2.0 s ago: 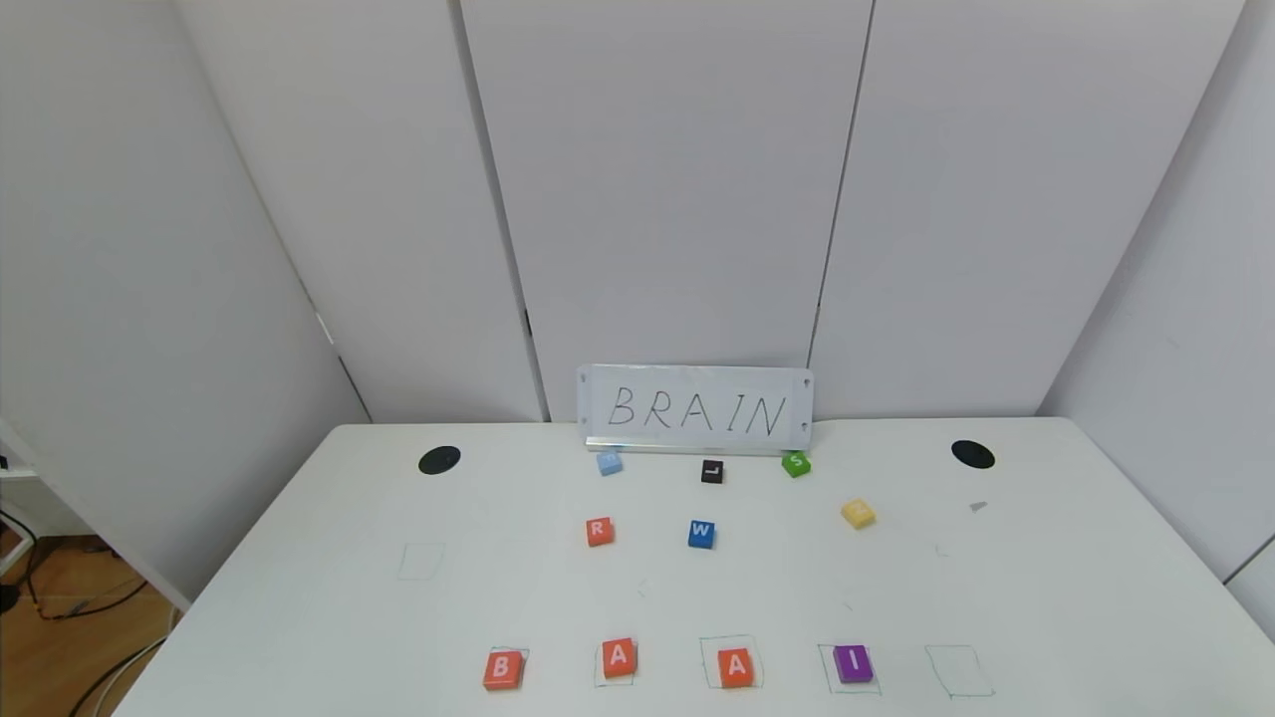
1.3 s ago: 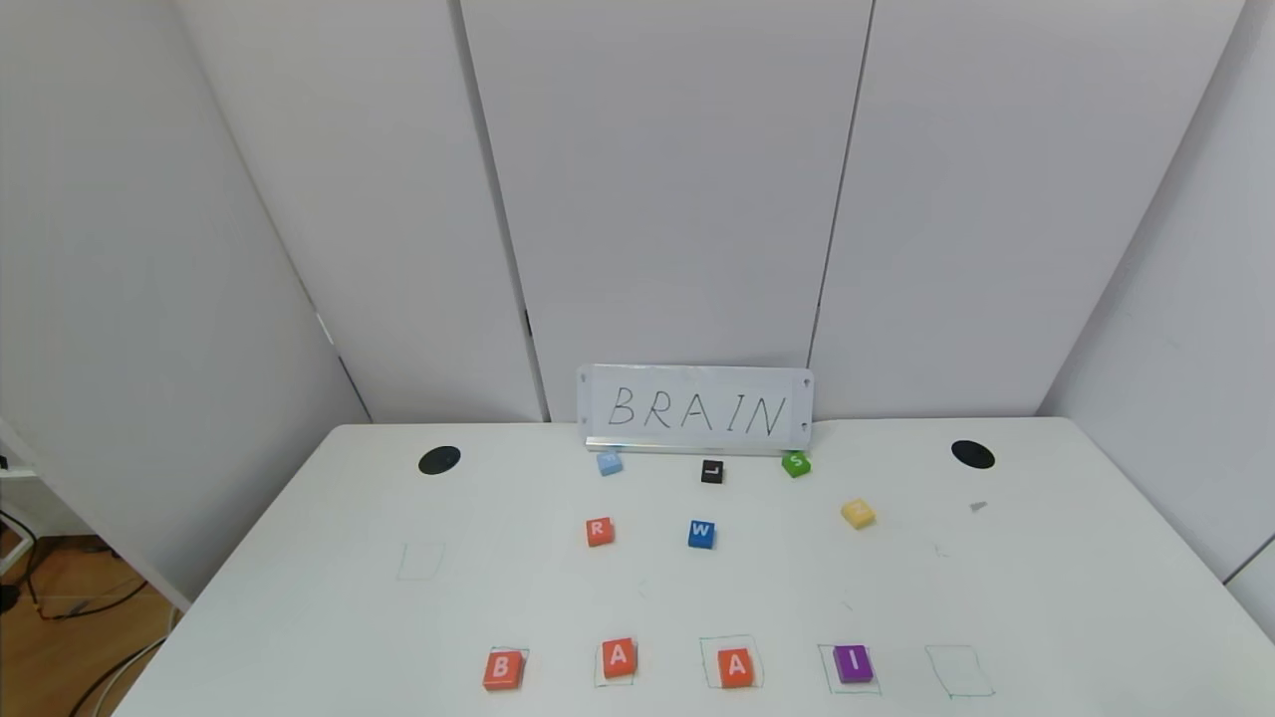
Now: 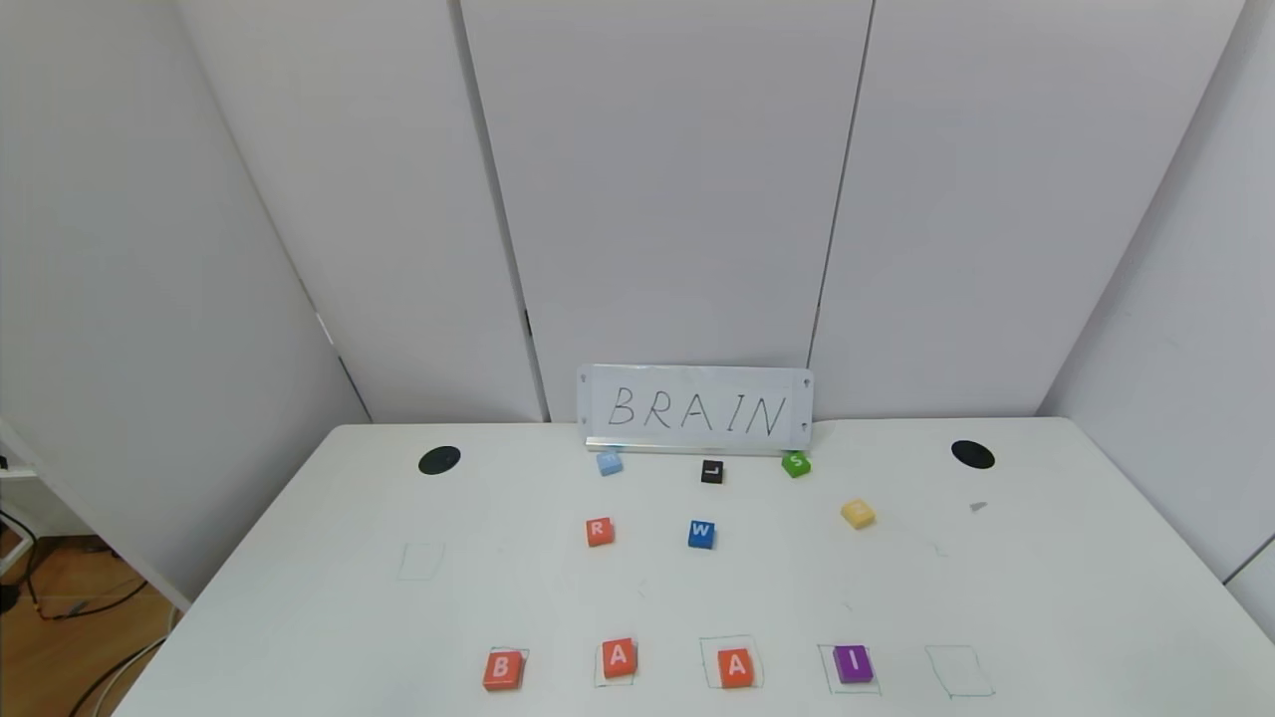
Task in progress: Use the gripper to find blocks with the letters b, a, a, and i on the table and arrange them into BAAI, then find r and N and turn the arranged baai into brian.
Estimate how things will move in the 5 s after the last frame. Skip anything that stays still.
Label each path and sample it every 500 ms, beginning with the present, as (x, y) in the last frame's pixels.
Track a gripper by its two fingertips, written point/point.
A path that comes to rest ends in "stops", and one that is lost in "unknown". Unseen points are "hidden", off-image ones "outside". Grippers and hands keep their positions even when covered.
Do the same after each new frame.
robot's left gripper: outside outside/(13, 696) outside/(146, 524) (167, 511)/(307, 514) (251, 551)/(375, 549) (300, 545)/(429, 512) (398, 532)/(516, 494) (488, 577)/(599, 549) (526, 624)/(634, 601) (554, 640)/(655, 619) (555, 662)/(654, 646)
robot's right gripper: outside outside (1219, 527)/outside (1134, 543)/(1259, 536) (1099, 529)/(1218, 523) (1085, 529)/(1202, 521) (1081, 524)/(1198, 513) (1064, 484)/(1178, 468) (1058, 488)/(1170, 471) stops

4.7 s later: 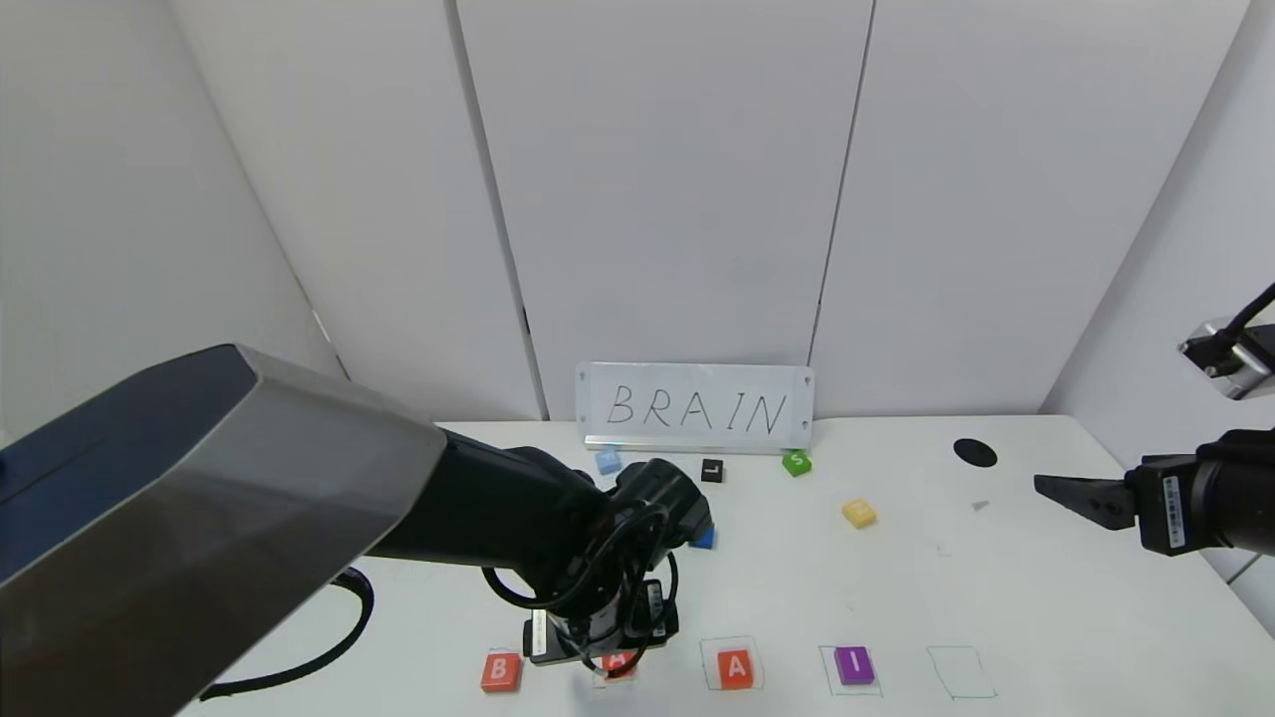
red letter A block: (620, 657) (620, 657) (620, 658) (620, 660) (620, 661) (618, 659) (593, 631) (546, 596) (475, 567) (420, 551) (404, 549)
robot's left gripper: (556, 655)/(656, 638) (557, 665)/(656, 649) (561, 668)/(658, 650) (577, 669)/(642, 657) (597, 664)/(622, 659) (596, 662)/(622, 657) (591, 627)/(617, 625) (531, 592)/(559, 592) (434, 563)/(462, 561) (386, 550)/(414, 547) (384, 553)/(411, 550)
robot's right gripper: (1053, 492)/(1164, 474) (1051, 493)/(1162, 475) (1047, 498)/(1157, 479) (1046, 498)/(1156, 479) (1046, 499)/(1156, 480) (1044, 501)/(1153, 481) (1043, 503)/(1152, 482) (1045, 503)/(1155, 482) (1038, 511)/(1146, 488) stops

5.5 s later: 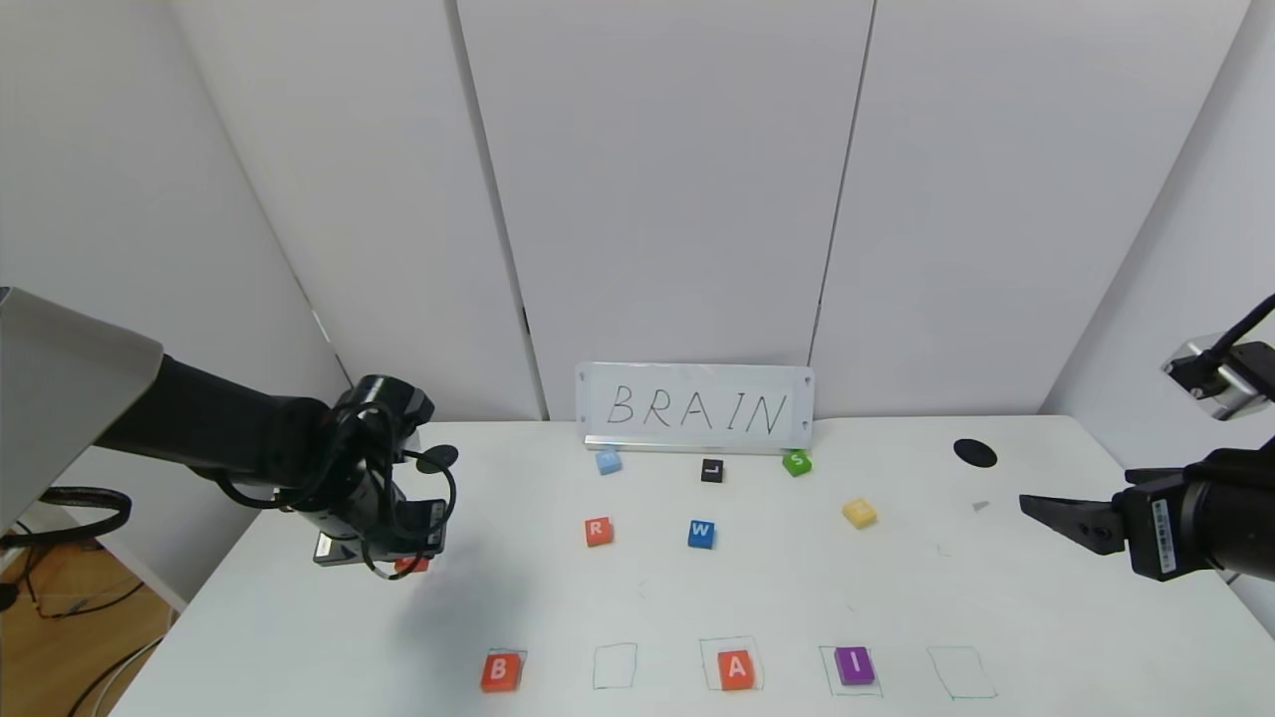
robot's left gripper: (393, 563)/(418, 559) (393, 569)/(418, 566) (393, 569)/(419, 566) (385, 555)/(409, 553) (384, 559)/(408, 558) (385, 559)/(408, 557) (401, 563)/(424, 561) (400, 566)/(423, 563) (395, 568)/(426, 565) (381, 559)/(447, 554) (389, 538)/(468, 532)

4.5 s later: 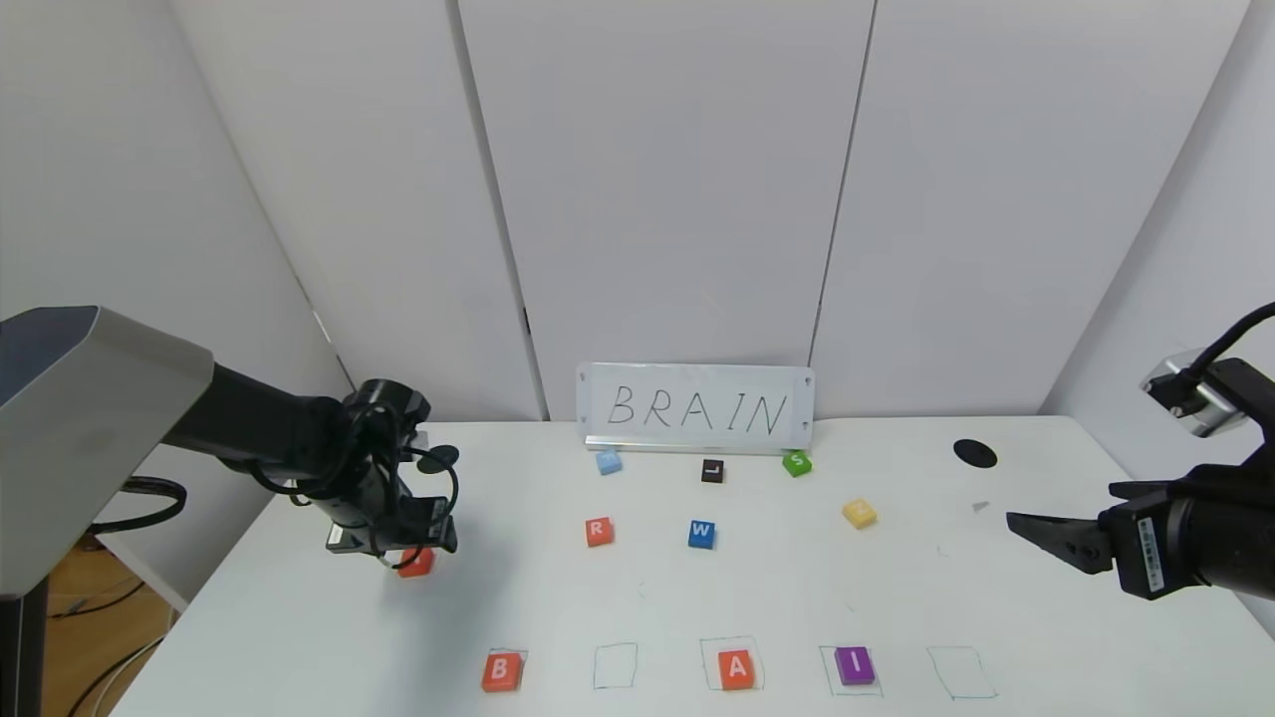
robot's left gripper: (381, 557)/(449, 552) (389, 537)/(468, 532) (389, 547)/(476, 536) (498, 516)/(589, 491) (518, 516)/(608, 493) (544, 525)/(629, 507) (550, 528)/(632, 511) (551, 541)/(631, 524) (554, 541)/(632, 523) (555, 544)/(632, 525) (575, 542)/(614, 533)

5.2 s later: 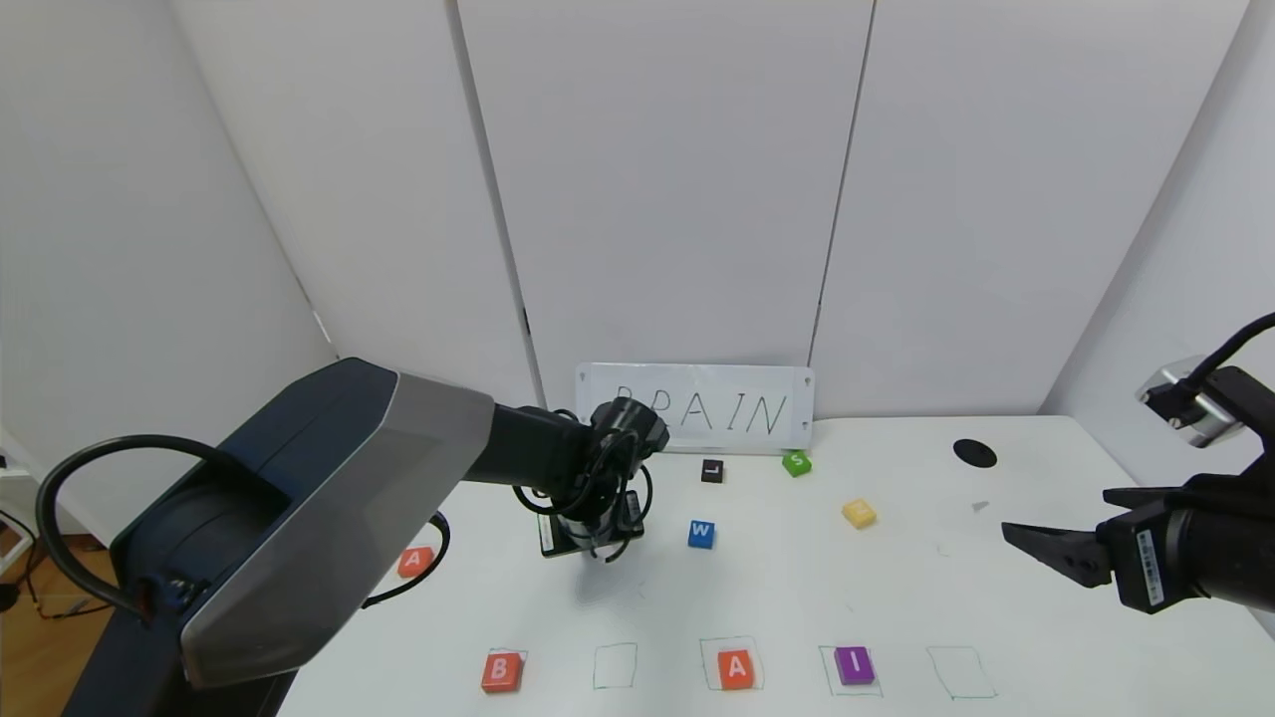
robot's left gripper: (585, 541)/(605, 537) (585, 542)/(605, 537) (589, 538)/(609, 533) (591, 563)/(614, 559) (610, 612)/(634, 606) (603, 632)/(628, 626) (589, 672)/(614, 666) (586, 679)/(611, 673) (604, 687)/(629, 681) stops

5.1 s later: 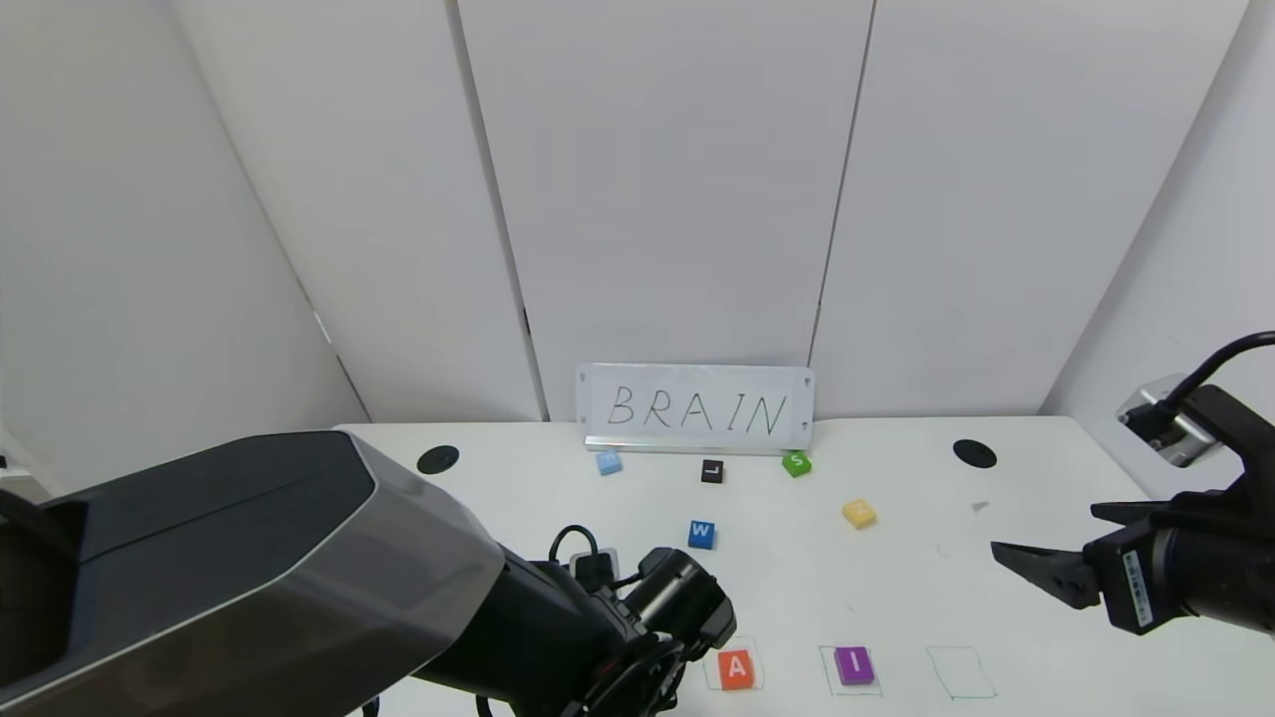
robot's left gripper: (594, 691)/(629, 683) (574, 694)/(649, 676) (564, 657)/(658, 642) (547, 583)/(651, 581) (468, 501)/(570, 511) (415, 460)/(520, 472) (410, 453)/(517, 465) (407, 455)/(515, 469) stops
robot's right gripper: (1009, 561)/(1110, 524) (1009, 561)/(1110, 524) (1008, 559)/(1108, 523) (1015, 552)/(1117, 517) (1004, 521)/(1108, 494) (976, 507)/(1076, 487) (962, 518)/(1057, 496) (939, 504)/(1017, 470) (910, 501)/(980, 467) (897, 510)/(964, 477) (857, 513)/(918, 482)

